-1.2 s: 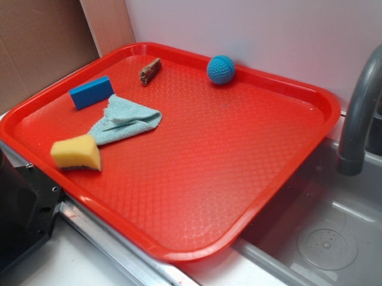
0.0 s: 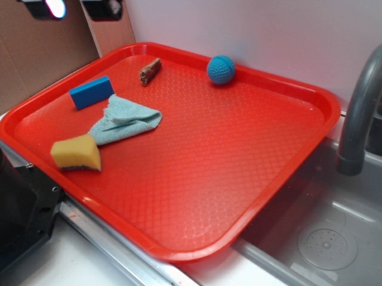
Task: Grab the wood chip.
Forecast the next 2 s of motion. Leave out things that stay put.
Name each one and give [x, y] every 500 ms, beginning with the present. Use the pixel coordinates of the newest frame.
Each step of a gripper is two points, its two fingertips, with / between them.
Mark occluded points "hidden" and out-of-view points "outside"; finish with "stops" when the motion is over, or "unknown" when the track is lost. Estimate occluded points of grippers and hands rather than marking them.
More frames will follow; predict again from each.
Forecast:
brown wood chip: [150, 71] [150, 71] [150, 71] [139, 53] [128, 36]
robot's right gripper: [60, 16]/[105, 15] [105, 52]/[146, 53] [131, 72]/[166, 73] [144, 75]/[163, 75] [136, 53]/[155, 56]

